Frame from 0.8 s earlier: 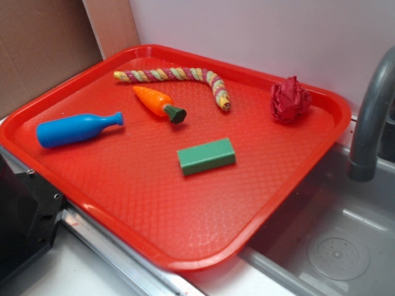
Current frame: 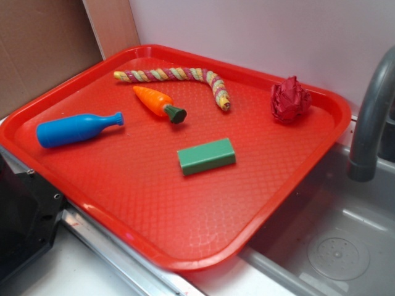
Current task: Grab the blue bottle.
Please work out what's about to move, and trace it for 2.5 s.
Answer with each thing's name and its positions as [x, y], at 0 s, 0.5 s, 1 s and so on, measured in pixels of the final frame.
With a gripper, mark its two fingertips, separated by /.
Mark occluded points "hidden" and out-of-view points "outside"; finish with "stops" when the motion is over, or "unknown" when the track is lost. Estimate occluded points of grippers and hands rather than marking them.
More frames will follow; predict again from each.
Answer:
blue plastic bottle: [77, 129] [77, 129] [77, 129] [71, 138] [63, 134] [44, 84]
robot's right gripper: outside [34, 3]/[43, 17] [74, 86]/[84, 107] [83, 134]/[87, 159] [79, 137]/[83, 155] [56, 83]/[79, 93]

